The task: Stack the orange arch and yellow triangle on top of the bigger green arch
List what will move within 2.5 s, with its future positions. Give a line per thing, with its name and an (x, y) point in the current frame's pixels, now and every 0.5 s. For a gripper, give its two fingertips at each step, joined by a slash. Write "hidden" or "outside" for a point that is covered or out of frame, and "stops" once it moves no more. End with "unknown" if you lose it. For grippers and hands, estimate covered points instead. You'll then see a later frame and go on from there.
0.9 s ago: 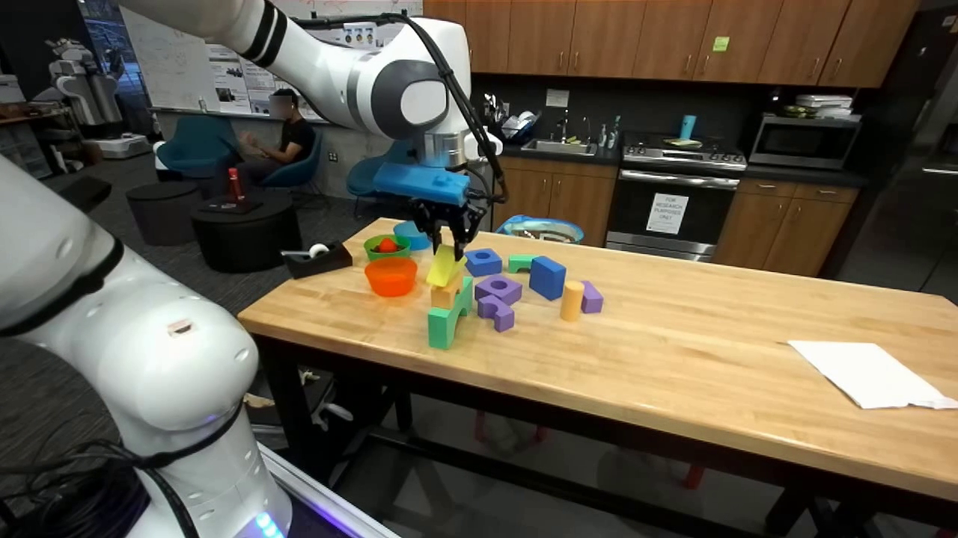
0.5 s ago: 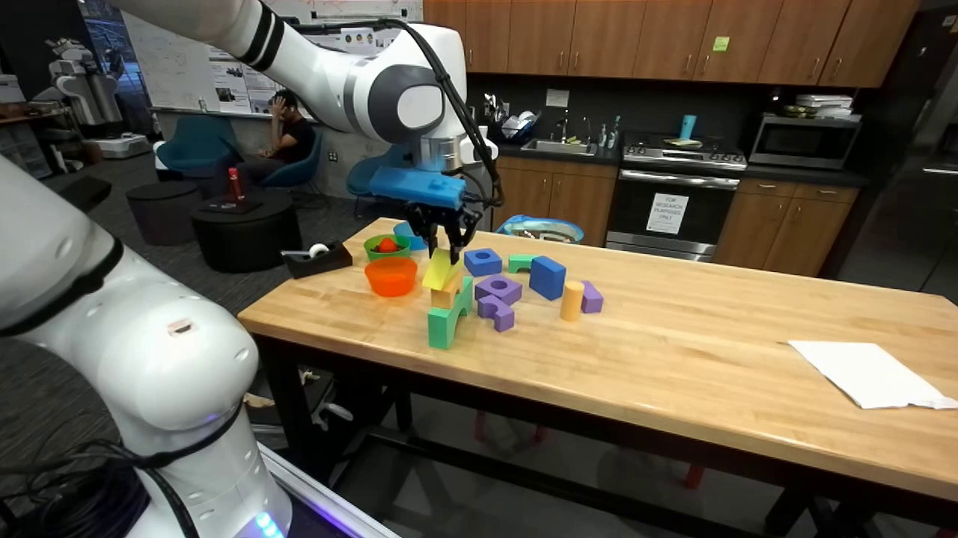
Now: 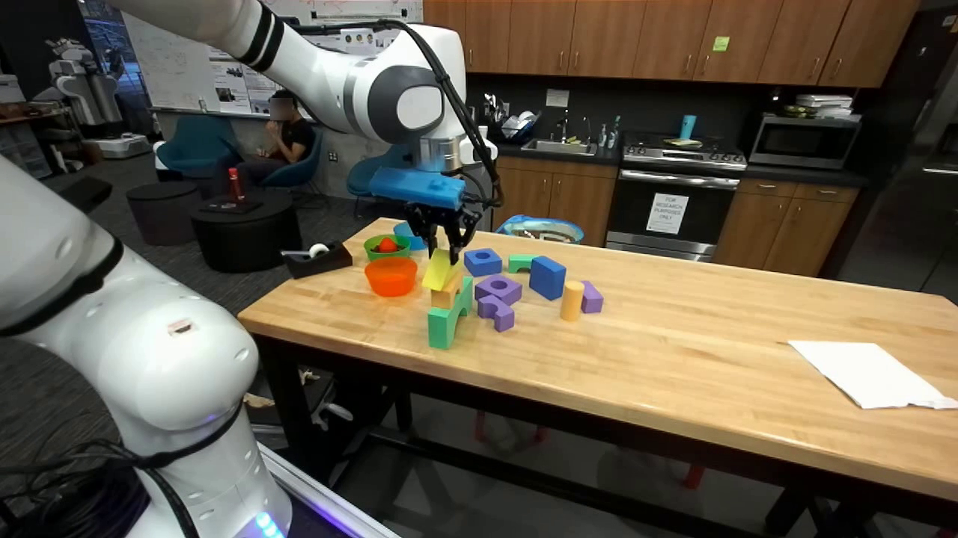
gripper: (453, 264)/(435, 260) (458, 264)/(430, 257) (466, 257)/(423, 248) (464, 219)/(416, 218) (462, 208)/(410, 219) (457, 214)/(406, 232)

